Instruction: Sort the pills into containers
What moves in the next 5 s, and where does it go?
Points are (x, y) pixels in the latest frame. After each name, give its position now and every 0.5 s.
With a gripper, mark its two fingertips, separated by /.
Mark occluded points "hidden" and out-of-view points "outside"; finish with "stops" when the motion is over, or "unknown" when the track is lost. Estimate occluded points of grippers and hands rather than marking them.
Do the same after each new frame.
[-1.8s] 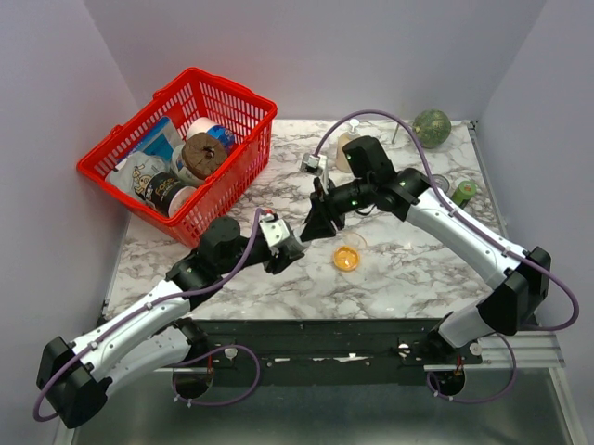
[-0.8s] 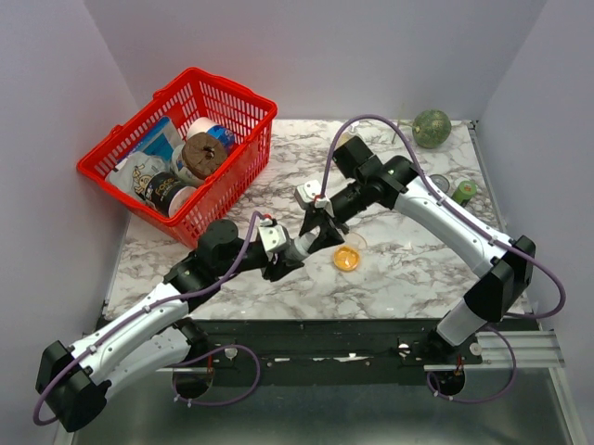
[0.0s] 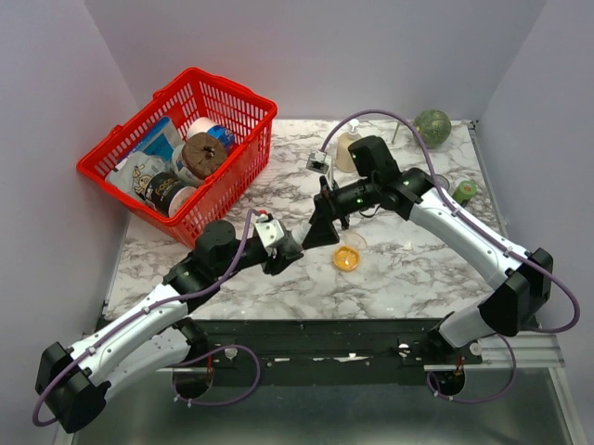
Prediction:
white pill bottle: (292, 242) (295, 243) (294, 241) (293, 233) (297, 248) (295, 252) (292, 251) (294, 251) (298, 251) (304, 253) (308, 254)
white bottle cap: (303, 232) (306, 233) (305, 230) (303, 223) (303, 240) (312, 234) (351, 215) (375, 220) (392, 237) (395, 241) (395, 242)
robot's left gripper: (296, 236)/(304, 253) (295, 234)/(303, 251) (298, 237)/(305, 256) (296, 229)/(304, 247) (306, 251)/(310, 269) (305, 249)/(308, 268) (295, 248)/(300, 266) (295, 249)/(301, 266) (300, 250)/(305, 267) (311, 256)/(314, 271) (314, 257)/(316, 273)
robot's right gripper: (303, 245)/(308, 227) (301, 233)/(303, 228) (308, 241)/(300, 229) (306, 231)/(298, 218) (304, 254)/(294, 242) (306, 248)/(295, 235) (338, 233)/(336, 219) (389, 238)/(397, 231) (387, 246)/(402, 231) (344, 258)/(329, 222) (321, 270)/(302, 239)

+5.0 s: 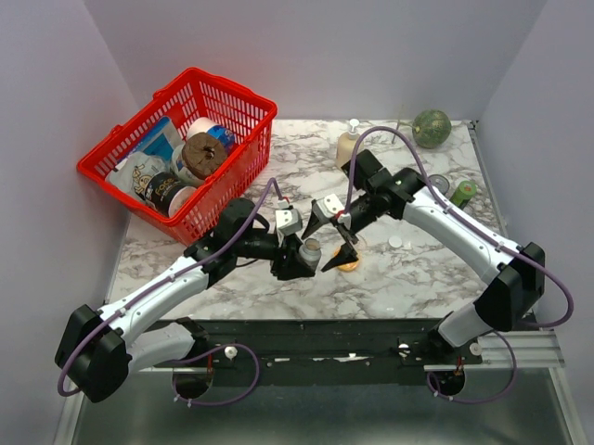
white pill bottle: (308, 254) (307, 253) (305, 251) (305, 245) (303, 240) (303, 237) (303, 237) (303, 236) (304, 235) (294, 222) (272, 172)
robot's left gripper: (314, 257)/(316, 273) (313, 259)/(316, 274) (309, 248)/(313, 268) (306, 239)/(313, 265) (306, 236)/(315, 257) (308, 237)/(315, 253) (306, 239)/(313, 254) (304, 232)/(315, 255) (308, 238)/(315, 252) (303, 239)/(310, 254) (276, 149)/(281, 166)
robot's right gripper: (321, 270)/(302, 239) (312, 264)/(301, 248) (311, 259)/(302, 241) (309, 247)/(304, 230) (307, 243)/(302, 227) (306, 242)/(302, 225) (306, 242)/(302, 225) (306, 242)/(302, 226) (306, 240)/(302, 224) (326, 200)/(326, 168) (361, 209)/(370, 186)

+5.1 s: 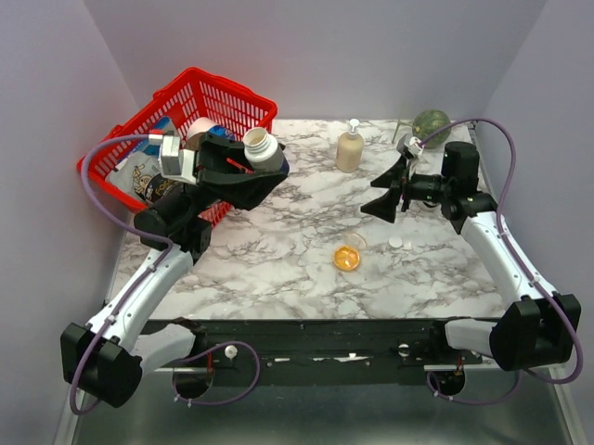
white pill bottle: (265, 153) (270, 112) (259, 112) (298, 185) (320, 237) (326, 256) (331, 258) (336, 254) hidden hidden hidden
robot's left gripper: (281, 145)/(283, 168) (288, 109)/(292, 129) (272, 109)/(277, 126) (317, 169)/(321, 190) (320, 240)/(321, 258) (321, 260)/(322, 276) stops
robot's right gripper: (362, 207)/(371, 183) (363, 206)/(373, 183) (364, 206)/(374, 184) (376, 203)/(390, 179) (383, 202)/(397, 180) (383, 203)/(398, 181) (386, 202)/(401, 181) (387, 202)/(402, 181) (390, 200)/(406, 180) (393, 200)/(409, 181) (395, 199)/(411, 181)

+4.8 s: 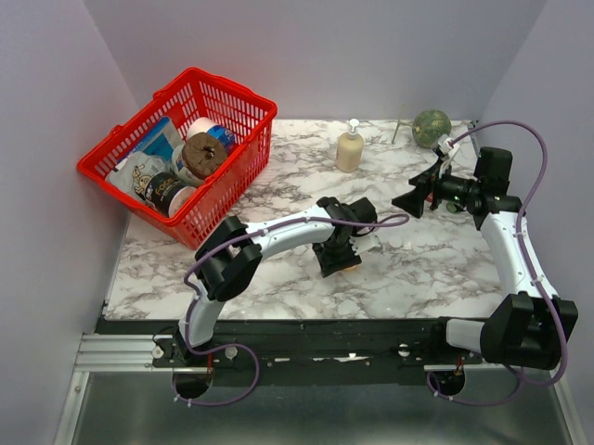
white pill bottle: hidden hidden hidden hidden hidden hidden (318, 259) (300, 255) (297, 264) stops
robot's left gripper: (320, 261)/(325, 276) (320, 260)/(326, 275) (318, 261)/(324, 276) (318, 262)/(325, 277) (318, 262)/(325, 277) (312, 263)/(319, 278) (321, 255)/(328, 272) (308, 241)/(314, 264) (303, 253)/(307, 274) stops
robot's right gripper: (394, 200)/(410, 181) (395, 200)/(411, 181) (397, 198)/(413, 179) (397, 198)/(413, 180) (397, 198)/(412, 180) (396, 199)/(412, 181) (395, 220)/(406, 193) (399, 250)/(399, 218) (397, 256)/(394, 229) (398, 253)/(395, 232) (394, 248)/(393, 238)

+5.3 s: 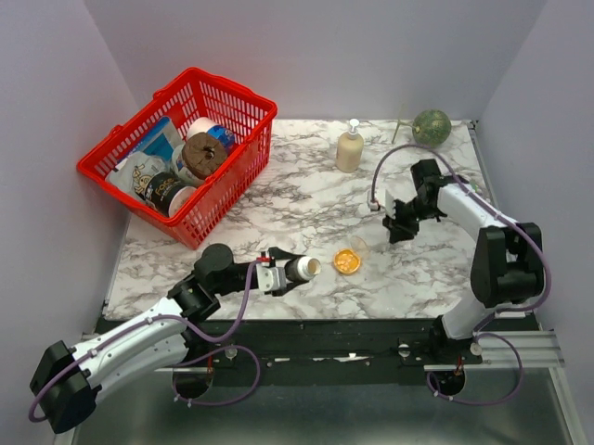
white pill bottle: (302, 269) (315, 262) (322, 258) (321, 261) (320, 264) (319, 265) (312, 258) (304, 240) (301, 230) stops
white bottle cap: hidden (362, 218) (339, 243) (336, 249) (333, 254) (330, 255) (321, 247) (311, 229) (309, 220) stops
robot's left gripper: (307, 259)/(310, 280) (328, 249)/(330, 271) (331, 250)/(332, 271) (330, 253)/(331, 274) (329, 258)/(330, 278) (325, 261)/(327, 280) (321, 251)/(325, 270) (309, 231)/(319, 248) (303, 222)/(315, 235) (305, 223)/(316, 238) (307, 223)/(315, 240)
robot's right gripper: (391, 239)/(391, 230) (346, 238)/(342, 226) (343, 247)/(337, 235) (341, 251)/(334, 238) (336, 260)/(330, 248) (332, 263)/(325, 251) (322, 252)/(318, 239) (311, 232)/(311, 220) (305, 217)/(308, 207) (304, 233)/(309, 207) (326, 243)/(317, 205)

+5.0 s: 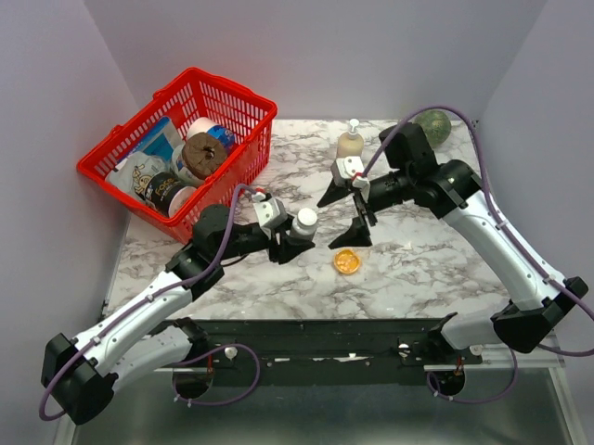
white pill bottle: (303, 227) (312, 245) (314, 246) (311, 247) (306, 242) (302, 237) (297, 231) (294, 217) (299, 224) (305, 243) (306, 243)
white bottle cap: (307, 217) (317, 235) (320, 237) (317, 237) (312, 232) (307, 226) (302, 221) (301, 207) (304, 213) (310, 234) (312, 233)
robot's left gripper: (308, 224)/(315, 242) (320, 246)/(320, 264) (320, 248)/(320, 266) (318, 247)/(318, 266) (310, 239)/(315, 256) (306, 235)/(313, 250) (299, 228)/(308, 242) (299, 217)/(309, 232) (304, 229)/(310, 246) (311, 245)/(312, 262) (311, 244)/(313, 261)
robot's right gripper: (329, 245)/(318, 206) (331, 252)/(311, 217) (324, 251)/(311, 230) (318, 245)/(309, 230) (311, 238)/(307, 223) (305, 231)/(304, 217) (297, 221)/(300, 211) (296, 224)/(301, 205) (319, 227)/(308, 190) (317, 239)/(298, 208) (317, 249)/(300, 223)

